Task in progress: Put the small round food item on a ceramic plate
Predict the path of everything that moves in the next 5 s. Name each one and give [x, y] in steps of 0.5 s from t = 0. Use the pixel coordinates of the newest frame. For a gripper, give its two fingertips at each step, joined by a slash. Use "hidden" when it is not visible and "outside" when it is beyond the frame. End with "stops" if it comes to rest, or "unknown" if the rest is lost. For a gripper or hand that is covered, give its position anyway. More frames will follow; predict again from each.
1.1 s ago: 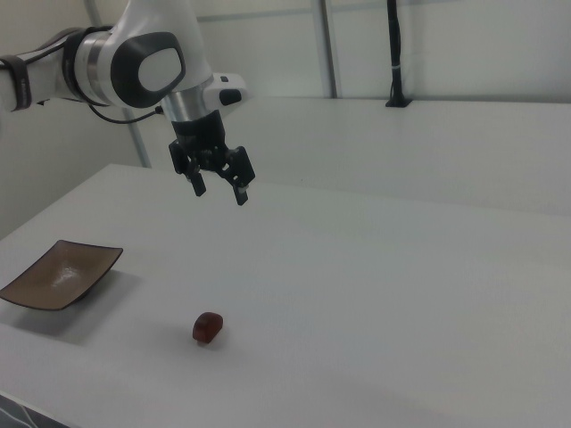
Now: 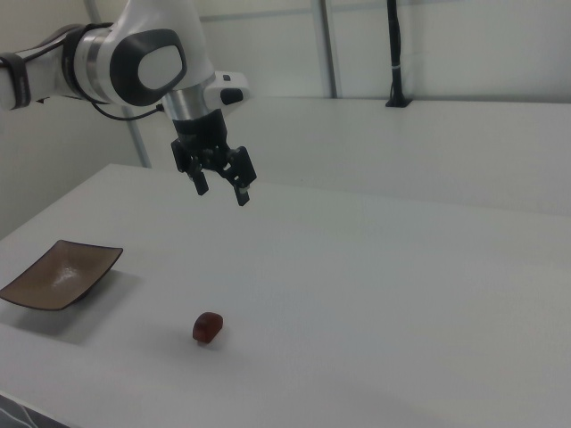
small reddish-brown food item: [208, 327] [208, 327] [208, 327] [208, 327] [207, 327] [206, 327] [205, 314] [190, 295] [144, 269] [107, 261] [76, 267]
gripper: [244, 203]/[207, 194] [238, 223]/[201, 214] [223, 274]/[186, 265] [219, 307]/[183, 298] [223, 325]/[189, 316] [215, 329]/[199, 324] [213, 325]/[202, 322] [206, 294]/[195, 291] [159, 263]/[148, 260] [98, 253]/[87, 249] [67, 250]/[53, 244]

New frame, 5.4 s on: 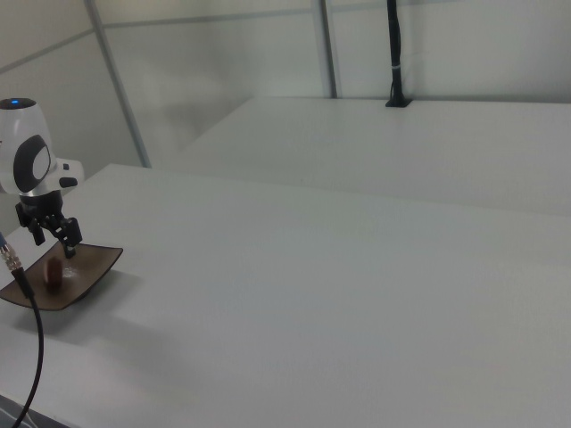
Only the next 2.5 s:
small reddish-brown food item: [54, 272] [75, 269] stops
gripper: [71, 255]/[44, 244] [72, 252]/[42, 239] [83, 252]/[51, 244] [137, 243]/[104, 242] [215, 205]/[186, 196] [234, 201]/[201, 188]

